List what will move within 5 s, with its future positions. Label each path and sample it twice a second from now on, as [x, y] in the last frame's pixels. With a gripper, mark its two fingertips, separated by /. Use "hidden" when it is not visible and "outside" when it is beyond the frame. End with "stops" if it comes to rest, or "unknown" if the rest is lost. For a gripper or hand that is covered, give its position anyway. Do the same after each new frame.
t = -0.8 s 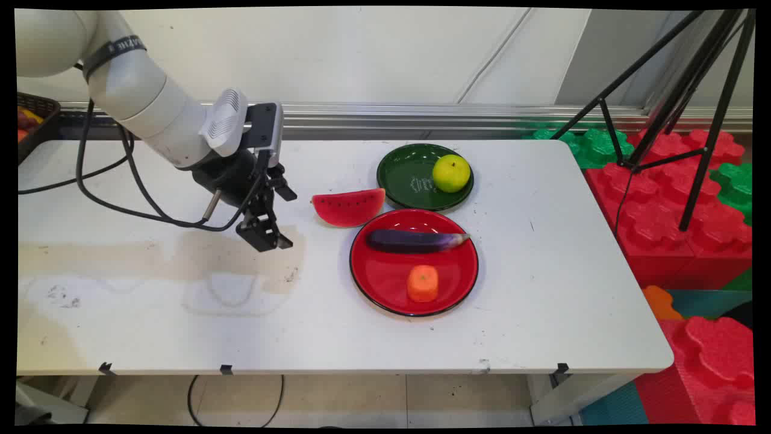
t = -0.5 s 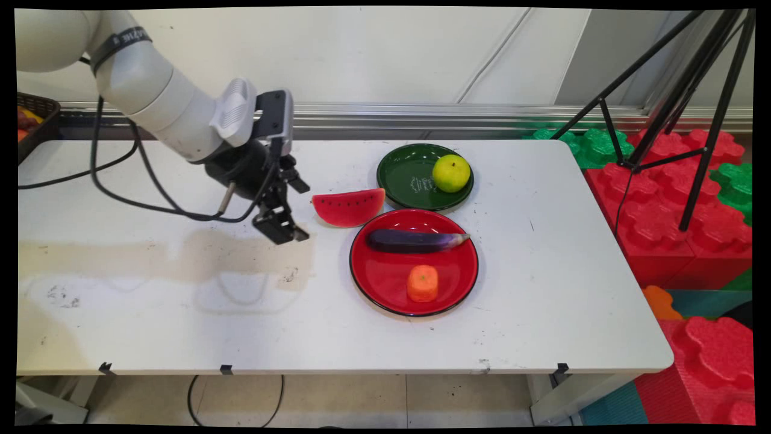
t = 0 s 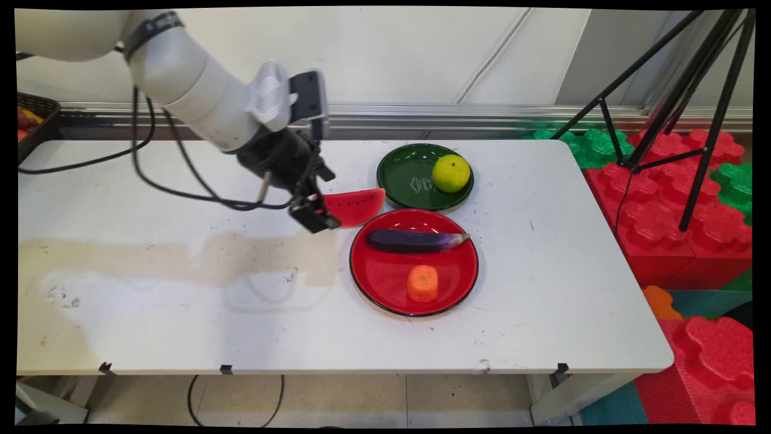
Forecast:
purple eggplant: [414, 241] [414, 241] [414, 241] [414, 241] [414, 239] [412, 237] [407, 220] [380, 203] [338, 212] [294, 238] [286, 250]
robot gripper: [339, 224]/[334, 177] [374, 221]/[365, 175] [397, 234]/[392, 190] [410, 251]/[405, 214] [412, 251]/[409, 223] [413, 247]/[410, 228] [407, 229]/[405, 212] [379, 212]/[376, 195] [339, 220]/[334, 203] [299, 247]/[291, 230] [294, 256]/[283, 240]

